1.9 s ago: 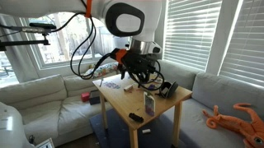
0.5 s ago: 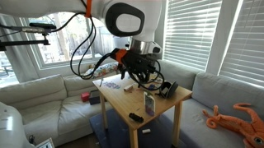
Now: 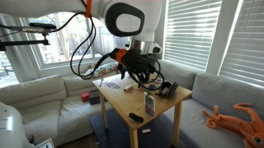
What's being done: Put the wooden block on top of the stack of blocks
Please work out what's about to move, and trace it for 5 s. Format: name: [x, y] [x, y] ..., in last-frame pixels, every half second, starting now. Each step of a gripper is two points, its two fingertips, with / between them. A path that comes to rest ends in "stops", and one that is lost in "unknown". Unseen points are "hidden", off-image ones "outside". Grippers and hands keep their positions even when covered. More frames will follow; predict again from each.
light wooden block: [128, 88] [128, 88] [128, 88] [128, 88] [128, 88] [128, 88] [128, 87] [128, 85] [131, 71] [136, 58] [140, 52]
gripper: [139, 87]/[124, 80] [139, 87]/[124, 80] [134, 83]/[120, 79] [128, 87]/[117, 84] [129, 88]/[119, 85] [130, 86]/[121, 84] [129, 89]/[123, 87] [127, 88]/[125, 87] [129, 74]/[126, 73] [138, 53]/[135, 53] [139, 53]/[137, 53]

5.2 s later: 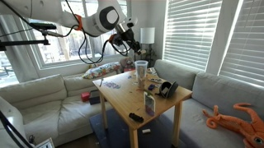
light wooden block: [141, 52] [145, 56] [142, 62] [141, 62] [142, 61] [142, 62] [142, 64] [143, 65] stops
gripper: [140, 54]/[138, 53] [142, 58]/[141, 57] [140, 64]/[138, 63] [138, 63]/[137, 62] [140, 63]/[138, 62] [140, 64]/[139, 63] [141, 66]/[139, 65] stops

